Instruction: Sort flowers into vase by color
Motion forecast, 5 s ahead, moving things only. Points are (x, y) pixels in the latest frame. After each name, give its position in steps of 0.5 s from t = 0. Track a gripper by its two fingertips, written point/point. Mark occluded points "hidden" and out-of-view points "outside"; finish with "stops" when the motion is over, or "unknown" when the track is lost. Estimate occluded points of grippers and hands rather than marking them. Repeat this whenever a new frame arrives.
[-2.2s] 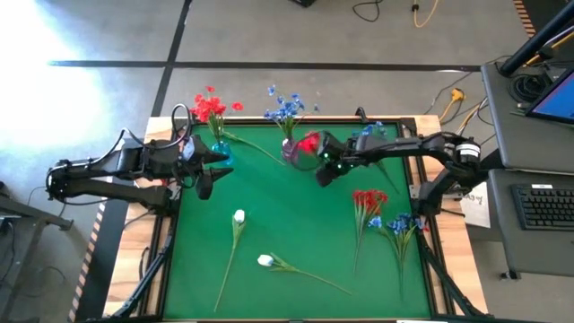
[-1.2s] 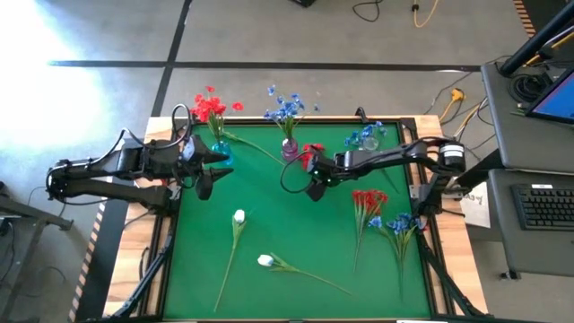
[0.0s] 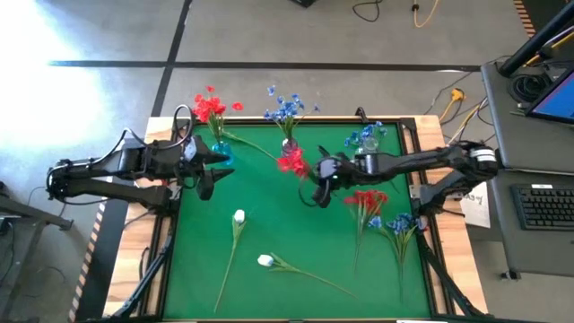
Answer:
red flower bunch: (301, 168) (326, 142) (385, 97) (401, 96) (379, 102) (323, 142) (297, 153) (293, 154) (291, 154) (270, 145) (232, 127)
robot's left gripper: (230, 160)/(233, 170) (230, 158)/(233, 168) (231, 157)/(235, 168) (231, 157)/(234, 168) (235, 161)/(237, 173) (267, 169)/(266, 183) (290, 169)/(290, 182) (298, 167)/(298, 180) (301, 171)/(301, 174) (288, 166)/(288, 167) (239, 141)/(239, 141)
robot's right gripper: (313, 180)/(314, 180) (323, 150)/(323, 150) (372, 104)/(373, 103) (390, 103)/(391, 103) (364, 110)/(364, 110) (316, 159)/(316, 158) (294, 168)/(294, 167) (294, 168)/(294, 167) (294, 168)/(294, 166) (300, 166)/(301, 156) (302, 166)/(303, 154)

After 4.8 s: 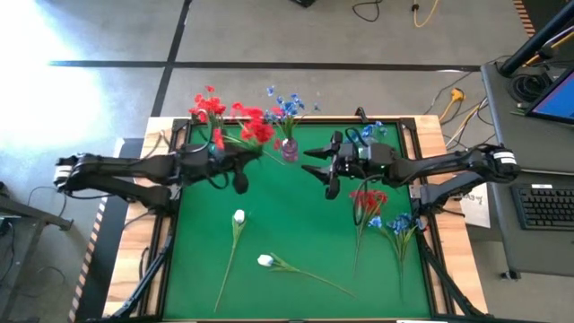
red flower bunch: (246, 134) (212, 116) (191, 113) (194, 116) (198, 119) (200, 122) (199, 125) stops
robot's left gripper: (259, 151)/(259, 151) (223, 134)/(223, 134) (207, 126)/(207, 126) (209, 126)/(209, 126) (211, 128)/(212, 129) (204, 131)/(213, 135) (195, 136)/(208, 144) (182, 136)/(194, 143) (194, 128)/(202, 140) (219, 137)/(224, 151) (223, 141)/(227, 156)
robot's right gripper: (303, 165)/(304, 153) (301, 166)/(303, 154) (301, 166)/(302, 154) (301, 166)/(302, 154) (301, 166)/(302, 154) (301, 166)/(302, 154) (301, 166)/(302, 154) (302, 176)/(304, 166) (324, 188)/(329, 181) (360, 193)/(369, 187) (369, 198)/(382, 190)

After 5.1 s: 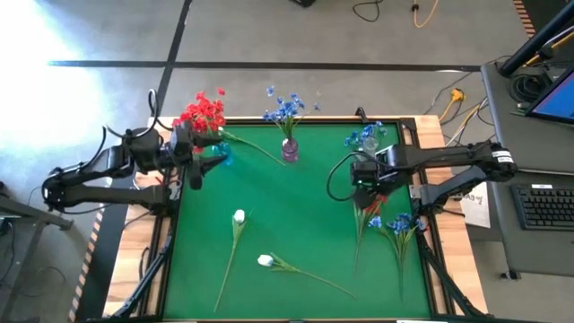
white tulip: (296, 272) (296, 272) (296, 272) (296, 272) (296, 271) (296, 267) (296, 225) (312, 162) (363, 122) (398, 97) (392, 99)
robot's left gripper: (224, 142)/(228, 157) (240, 151)/(242, 167) (255, 185)/(254, 202) (256, 202)/(255, 220) (250, 219)/(247, 238) (249, 215)/(247, 234) (248, 208)/(247, 227) (246, 191)/(249, 210) (250, 189)/(252, 206) (250, 180)/(253, 195) (250, 177)/(253, 192)
robot's right gripper: (368, 201)/(381, 193) (353, 218)/(363, 210) (324, 245)/(325, 231) (307, 275)/(307, 260) (296, 278)/(297, 265) (297, 266)/(297, 265) (294, 226)/(294, 225) (309, 163)/(309, 163) (366, 109)/(366, 109) (397, 100)/(397, 100) (389, 100)/(390, 99)

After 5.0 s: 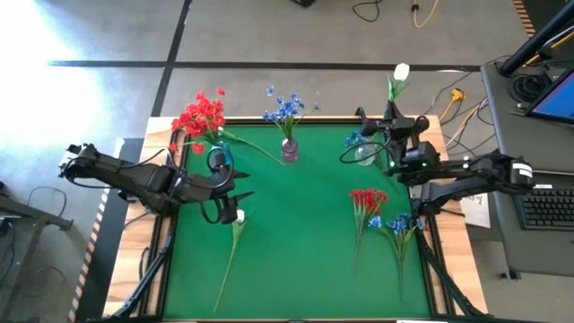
white tulip: (391, 99) (387, 104) (384, 107) (379, 118) (382, 123) (386, 124) (390, 126) stops
robot's right gripper: (389, 100)/(389, 100) (384, 106)/(385, 106) (382, 110)/(382, 110) (378, 114)/(386, 113) (374, 124)/(390, 123) (366, 131)/(385, 127) (353, 138)/(371, 130) (324, 164)/(336, 151) (320, 206)/(329, 195) (343, 237)/(357, 232) (351, 239)/(368, 236)

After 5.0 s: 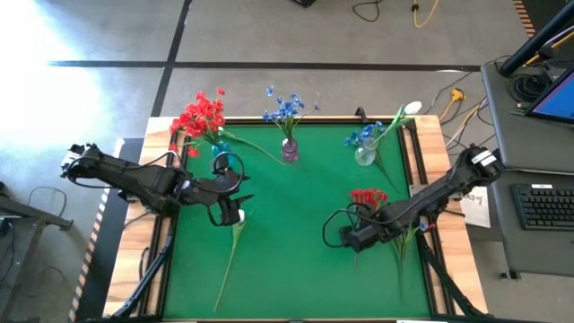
red flower bunch: (364, 217) (363, 216) (348, 214) (315, 193) (299, 190) (282, 188) (282, 186) (273, 176) (239, 148) (210, 127) (209, 122)
robot's left gripper: (251, 180)/(254, 194) (249, 175)/(253, 189) (252, 180)/(255, 195) (264, 213)/(258, 229) (280, 194)/(279, 211) (291, 185)/(292, 204) (292, 193)/(292, 196) (287, 188)/(287, 188) (247, 149)/(247, 149) (221, 126)/(221, 126) (221, 121)/(221, 121)
robot's right gripper: (351, 239)/(368, 236) (353, 235)/(362, 233) (353, 231)/(353, 231) (323, 211)/(323, 210) (300, 202)/(300, 201) (288, 200)/(288, 199) (287, 201)/(287, 197) (290, 201)/(291, 188) (291, 195)/(293, 179) stops

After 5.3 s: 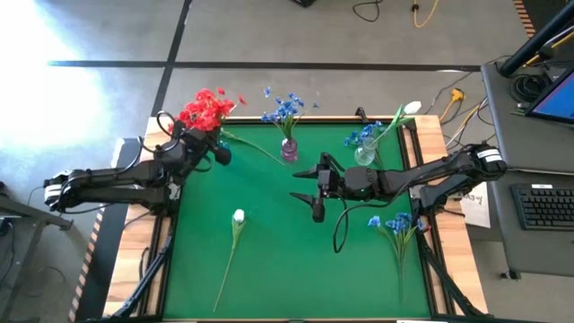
red flower bunch: (208, 119) (209, 120) (210, 120) (210, 122) (211, 125) (214, 128) (218, 131) stops
robot's left gripper: (220, 122)/(220, 122) (219, 121)/(219, 121) (220, 125)/(220, 125) (219, 131)/(219, 131) (219, 130)/(220, 131) (223, 127)/(231, 132) (222, 124)/(232, 131) (219, 124)/(236, 135) (218, 134)/(234, 145) (215, 135)/(231, 148) (220, 133)/(235, 146)

